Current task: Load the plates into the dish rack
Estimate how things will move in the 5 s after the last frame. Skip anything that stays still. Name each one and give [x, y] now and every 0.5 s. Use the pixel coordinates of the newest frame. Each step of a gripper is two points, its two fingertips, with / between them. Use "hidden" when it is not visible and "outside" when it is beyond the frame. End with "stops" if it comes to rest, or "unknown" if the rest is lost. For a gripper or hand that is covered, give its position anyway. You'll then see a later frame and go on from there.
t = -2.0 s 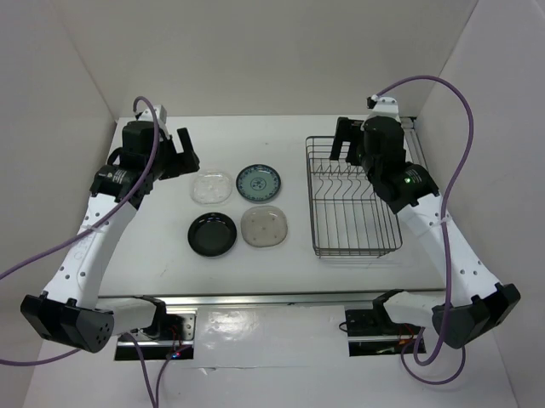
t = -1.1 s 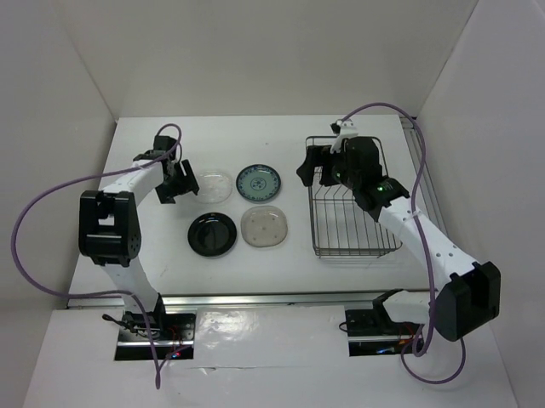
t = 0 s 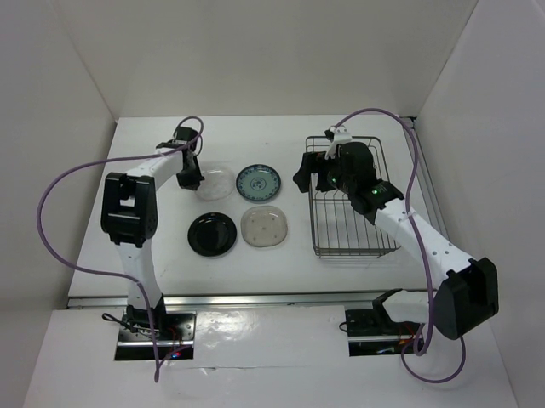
clear glass plate: [215, 183] [202, 165] [239, 162] [248, 162] hidden hidden hidden [324, 173] stops
robot's left gripper: [194, 189]/[194, 189] [179, 159]/[179, 159] [218, 162]/[218, 162] [226, 163]/[226, 163] [206, 165]/[231, 163] [196, 169]/[222, 165] [195, 169]/[222, 165] [196, 169]/[222, 165] [204, 171]/[229, 167] [222, 192]/[242, 188] [229, 188]/[246, 184]
robot's right gripper: [294, 178]/[319, 173] [282, 175]/[304, 168] [263, 165]/[281, 156] [265, 160]/[265, 160] [314, 142]/[314, 142] [359, 154]/[359, 154] [352, 162]/[352, 162] [340, 164]/[345, 165] [327, 158]/[355, 162] [327, 147]/[358, 152] [315, 164]/[345, 166]

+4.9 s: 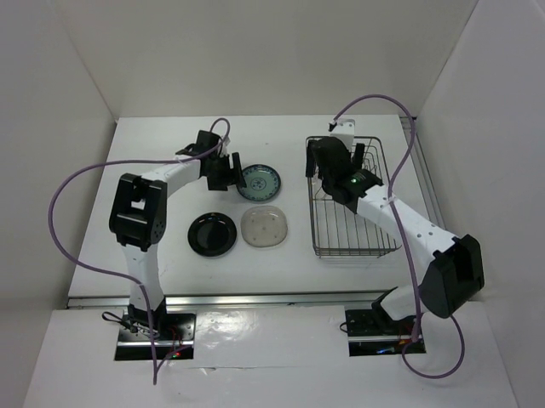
blue patterned plate: [258, 183] [259, 183] [259, 183] [251, 154] [261, 159] [267, 159] [304, 147] [366, 145] [359, 160] [351, 168] [343, 177]
robot's left gripper: [228, 189]/[246, 185] [235, 189]/[245, 186] [240, 185]/[242, 185] [224, 150]/[226, 150] [240, 159]/[241, 159] [245, 155]/[246, 155] [220, 148]/[242, 146] [205, 149]/[230, 144] [205, 153]/[230, 147] stops
robot's right gripper: [317, 163]/[347, 165] [307, 161]/[337, 162] [306, 163]/[337, 164] [282, 165]/[306, 156] [284, 157]/[302, 145] [288, 156]/[288, 156] [327, 139]/[327, 139] [388, 155]/[388, 155] [379, 164]/[379, 164] [370, 168]/[370, 168] [354, 169]/[371, 172]

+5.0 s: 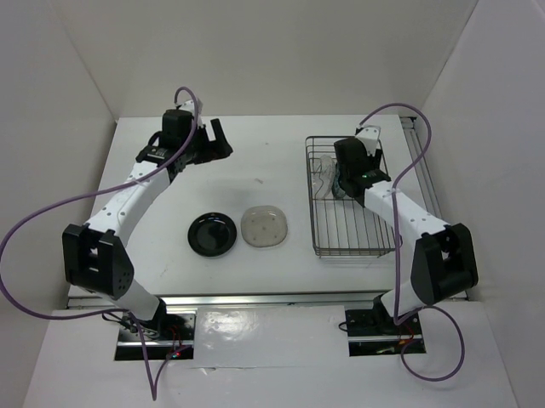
black plate: [212, 234] [212, 234] [212, 234] [212, 234] [213, 234] [214, 233] [215, 227] [207, 209] [235, 206] [243, 207] [297, 154]
robot's left gripper: [206, 154]/[231, 149] [181, 186]/[206, 174] [178, 247]/[200, 230] [182, 254]/[200, 240] [188, 247]/[197, 238] [190, 245]/[197, 239] [194, 241]/[197, 238] [183, 214]/[184, 213] [209, 206]/[211, 206] [217, 205]/[218, 206] [203, 210]/[222, 206]
robot's right gripper: [354, 169]/[371, 172] [361, 156]/[391, 165] [333, 156]/[363, 159] [314, 166]/[341, 164] [314, 165]/[341, 163] [316, 164]/[344, 161] [317, 164]/[344, 161] [304, 169]/[329, 163] [267, 196]/[280, 183] [256, 207]/[256, 207] [304, 166]/[306, 166]

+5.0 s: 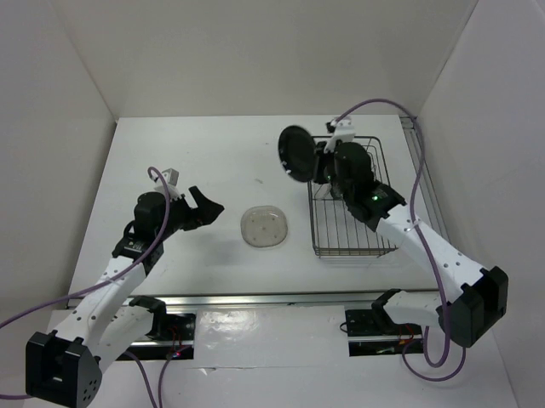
black plate: [298, 153] [334, 151] [360, 159] [366, 165] [364, 168] [357, 174] [352, 177] [352, 177] hidden hidden [352, 177]
smoky translucent plate: [264, 226] [264, 226] [264, 226] [264, 226] [264, 226] [264, 226] [264, 226] [264, 226] [264, 226] [264, 216] [261, 193]
robot's left gripper: [202, 211]/[222, 206] [197, 218]/[218, 210] [197, 218]/[218, 210] [197, 217]/[218, 210] [197, 216]/[218, 209] [197, 216]/[218, 209] [198, 217]/[219, 210] [217, 229]/[235, 222] [237, 223]/[254, 219] [252, 220]/[252, 220] [238, 187]/[238, 187]
robot's right gripper: [310, 160]/[312, 160] [386, 151]/[389, 152] [379, 163]/[381, 164] [377, 169]/[379, 169] [374, 169]/[376, 169] [364, 170]/[379, 173] [364, 168]/[390, 173] [349, 151]/[378, 157] [315, 169]/[344, 170] [314, 170]/[343, 170] [281, 194]/[305, 181]

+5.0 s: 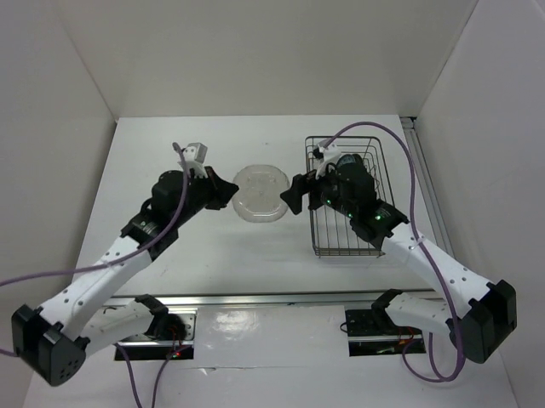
smoky translucent plate: [261, 193] [270, 210] [277, 201] [356, 172] [392, 157] [386, 158] [377, 165] [371, 171] hidden hidden hidden
robot's left gripper: [238, 186]/[238, 186] [250, 200]/[250, 200] [238, 194]/[260, 196] [224, 201]/[247, 200] [229, 220]/[250, 221] [233, 219]/[253, 220] stops
robot's right gripper: [281, 194]/[305, 181] [287, 191]/[287, 191] [298, 183]/[298, 183] [413, 152]/[413, 152] [416, 156]/[416, 156] [414, 147]/[414, 147] [403, 151]/[404, 151] [395, 151]/[396, 151] [392, 151]/[392, 151] [384, 154]/[397, 153] [377, 159]/[403, 156]

